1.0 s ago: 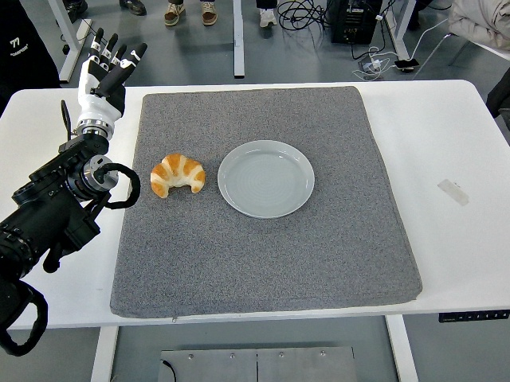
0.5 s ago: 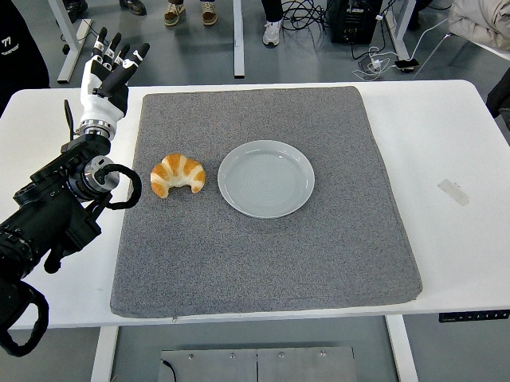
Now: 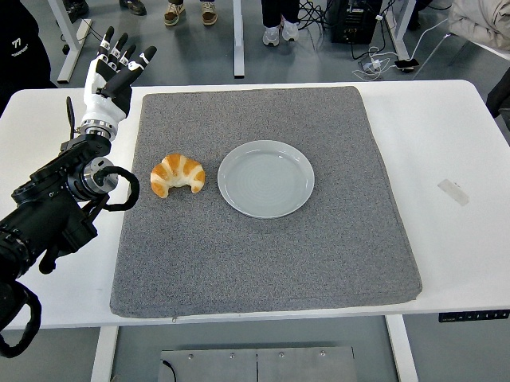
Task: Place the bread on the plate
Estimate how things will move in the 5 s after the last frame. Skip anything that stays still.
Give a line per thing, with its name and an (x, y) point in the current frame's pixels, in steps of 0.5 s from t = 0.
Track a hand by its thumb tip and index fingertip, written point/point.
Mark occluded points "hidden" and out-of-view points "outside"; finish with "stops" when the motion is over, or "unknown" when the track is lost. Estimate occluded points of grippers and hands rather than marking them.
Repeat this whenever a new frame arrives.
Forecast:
golden croissant: (178, 174) (178, 174) (178, 174) (178, 174) (178, 174) (178, 174) (178, 174) (178, 173) (179, 173) (184, 170) (186, 163)
black and white robot hand: (154, 49)/(112, 28) (157, 62)/(118, 24) (160, 84)/(132, 24) (187, 133)/(179, 66) (181, 171)/(188, 101) (179, 185)/(192, 116) (183, 191)/(198, 123) (180, 192)/(195, 127) (188, 191)/(202, 128) (194, 186)/(206, 150) (196, 177)/(209, 152)

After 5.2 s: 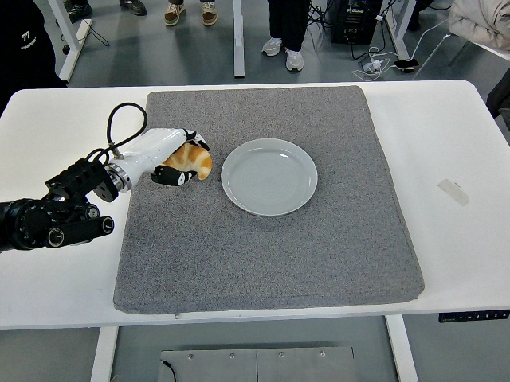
golden croissant: (186, 160) (194, 127) (229, 132) (246, 148) (257, 164) (254, 168) (257, 172) (259, 174) (263, 177) stops
black and white robot hand: (195, 174)/(209, 149) (205, 142)/(219, 116) (239, 146)/(256, 121) (255, 162)/(272, 138) (265, 177)/(281, 154) (261, 181)/(277, 158) (264, 185)/(280, 161) (265, 189)/(285, 148) (266, 183)/(290, 117) (253, 143)/(259, 67) (206, 75)/(169, 7)

